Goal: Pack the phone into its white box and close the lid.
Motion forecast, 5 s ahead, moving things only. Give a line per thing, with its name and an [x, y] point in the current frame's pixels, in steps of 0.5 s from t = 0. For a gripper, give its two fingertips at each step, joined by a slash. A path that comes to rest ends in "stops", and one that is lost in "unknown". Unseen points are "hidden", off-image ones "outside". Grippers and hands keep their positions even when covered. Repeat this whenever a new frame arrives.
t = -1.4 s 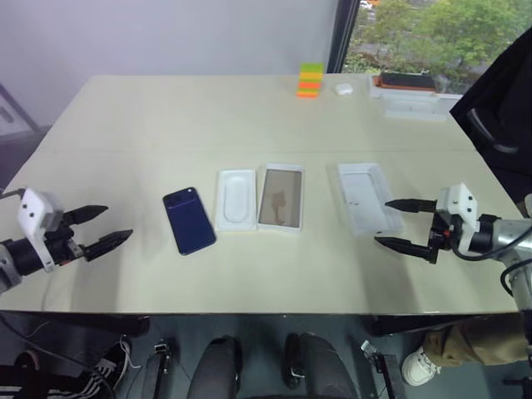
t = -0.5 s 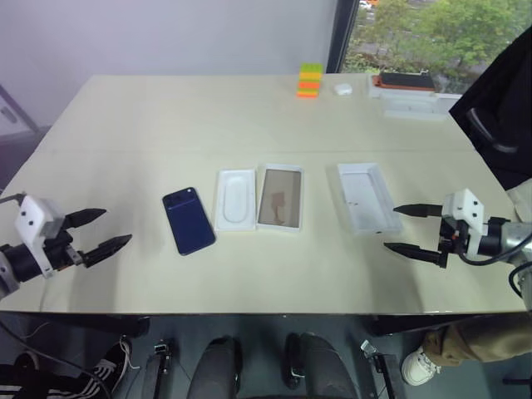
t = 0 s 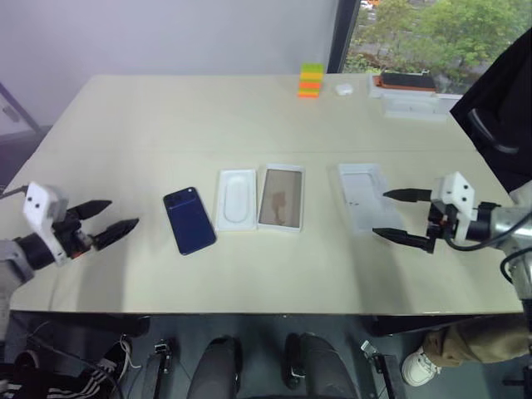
white insert tray: [236, 199] [236, 199] [236, 199] [236, 199] [239, 201] [240, 202] [230, 192] [214, 178] [218, 180] [223, 181] [225, 182]
left gripper: [112, 201]/[139, 219] [163, 200]/[181, 209] [215, 200]/[223, 199] [236, 199]/[241, 194] [229, 208]/[233, 202] [228, 212]/[229, 206] [216, 202]/[218, 197] [199, 187]/[201, 183] [204, 189]/[206, 185] [209, 191]/[210, 186] [211, 192]/[213, 187]
right gripper: [382, 195]/[372, 229] [367, 188]/[355, 223] [351, 181]/[338, 216] [345, 177]/[332, 212] [346, 176]/[332, 211] [346, 176]/[332, 211] [338, 181]/[325, 216] [290, 195]/[279, 229] [287, 207]/[279, 231] [283, 220]/[278, 232] [282, 227]/[278, 234]

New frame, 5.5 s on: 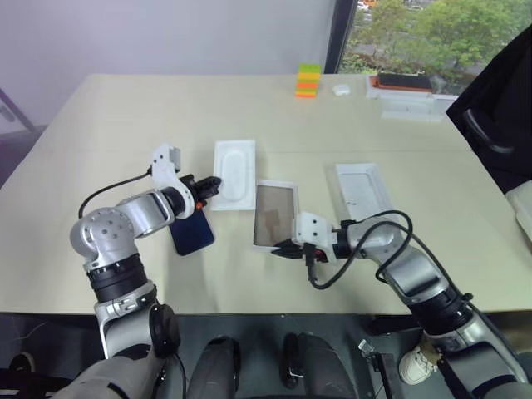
white insert tray: [234, 175] [242, 182] [262, 206] [271, 217] [270, 217] [269, 217] stops
left gripper: [219, 185]/[221, 180] [227, 191]/[229, 185] [247, 214]/[249, 208] [257, 227]/[258, 219] [259, 207]/[263, 201] [243, 196]/[251, 196] [201, 191]/[218, 204] [192, 190]/[212, 205] [182, 195]/[202, 209] [150, 202]/[170, 209] [155, 209]/[162, 202]
right gripper: [274, 245]/[271, 252] [277, 216]/[271, 240] [322, 201]/[315, 224] [322, 195]/[314, 217] [319, 194]/[311, 216] [304, 197]/[297, 214] [272, 207]/[269, 212] [262, 220]/[260, 223] [272, 192]/[271, 195] [254, 190]/[253, 192] [231, 188]/[230, 190]

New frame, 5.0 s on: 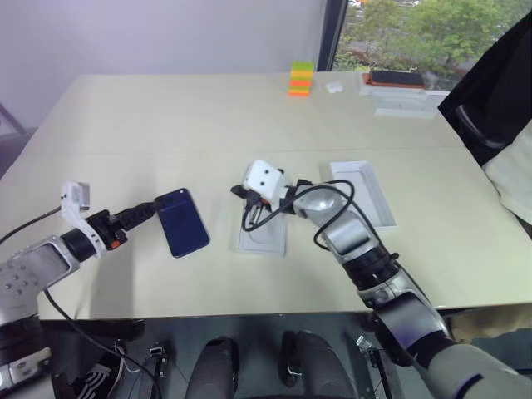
dark blue phone: [184, 222] [185, 222] [187, 221] [190, 219] [194, 216] [198, 214] [201, 213] [200, 213] [207, 216] [239, 209] [261, 215]
left gripper: [155, 209]/[162, 202] [163, 212]/[170, 205] [170, 215]/[179, 208] [178, 217]/[186, 209] [186, 219]/[194, 211] [192, 222]/[199, 214] [195, 223]/[199, 216] [196, 224]/[199, 218] [205, 226]/[208, 221] [235, 220]/[239, 214] [254, 224]/[257, 219]
right gripper: [231, 188]/[230, 190] [219, 201]/[218, 204] [207, 214]/[206, 218] [203, 217]/[202, 220] [204, 216]/[203, 219] [205, 215]/[205, 219] [209, 215]/[208, 219] [209, 193]/[208, 196] [238, 164]/[237, 170] [300, 183]/[293, 208] [319, 190]/[310, 223]

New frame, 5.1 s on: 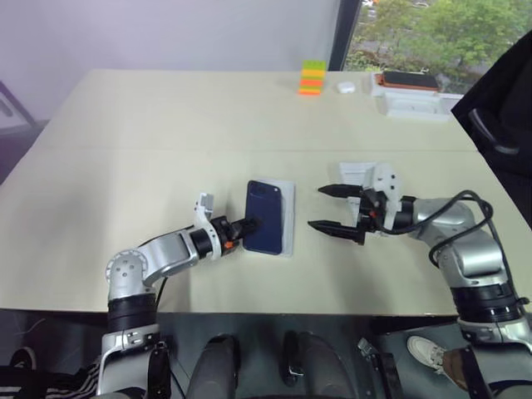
dark blue phone: [263, 218] [265, 214] [265, 215] [273, 216] stops
left gripper: [256, 227]/[259, 221] [259, 219]/[268, 210] [251, 219]/[257, 212] [251, 208]/[258, 202] [202, 204]/[217, 214] [193, 204]/[208, 219] [191, 201]/[206, 218] [194, 195]/[209, 213] [199, 190]/[213, 209] [202, 187]/[216, 206] [205, 185]/[219, 204]
right gripper: [318, 190]/[308, 223] [311, 185]/[299, 216] [308, 181]/[297, 213] [306, 182]/[293, 212] [288, 183]/[281, 201] [276, 204]/[275, 206] [283, 207]/[283, 209] [311, 198]/[303, 201] [339, 197]/[322, 199] [345, 199]/[327, 201] [349, 204]/[330, 204]

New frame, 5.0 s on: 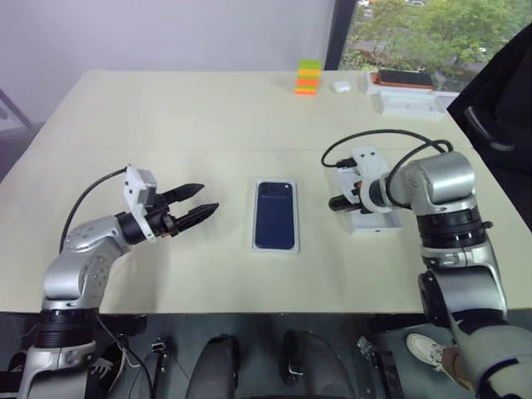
white box lid with phone picture: [369, 197] [372, 189] [375, 181] [326, 151] [277, 135] [263, 144] [247, 156] [238, 196] [226, 205] [224, 204] [228, 206]
left gripper: [205, 185]/[219, 204] [205, 186]/[219, 204] [205, 187]/[219, 205] [200, 184]/[216, 202] [179, 173]/[195, 189] [175, 169]/[192, 185] [181, 172]/[198, 188] [184, 175]/[201, 191] [195, 185]/[206, 196] [210, 193]/[214, 198] [217, 196]/[219, 198]
right gripper: [349, 204]/[330, 204] [353, 193]/[339, 194] [357, 182]/[349, 183] [313, 156]/[308, 154] [273, 135]/[268, 130] [262, 146]/[257, 139] [245, 158]/[240, 151] [234, 193]/[229, 188] [224, 201]/[219, 196] [223, 201]/[217, 194] [233, 208]/[220, 187]

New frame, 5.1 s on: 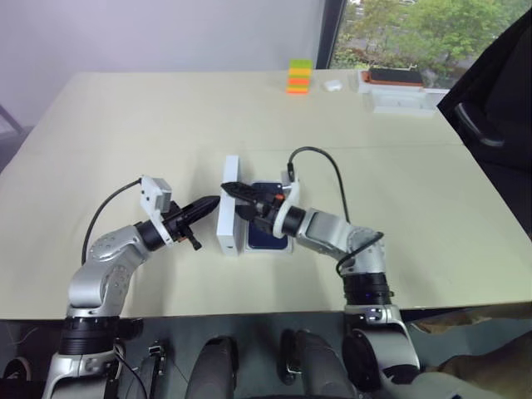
white box lid with phone picture: [229, 206] [249, 205] [261, 213] [261, 213] [261, 213] [265, 213] [269, 212] stops
left gripper: [219, 196]/[220, 199] [245, 198]/[247, 200] [240, 200]/[241, 202] [221, 203]/[222, 206] [236, 213]/[237, 216] [241, 213]/[242, 215] [245, 215]/[245, 218] [246, 207]/[246, 211] stops
right gripper: [235, 209]/[221, 185] [303, 185]/[287, 201] [298, 188]/[289, 204] [292, 198]/[290, 200] [290, 203]/[288, 206] [291, 206]/[290, 209] stops

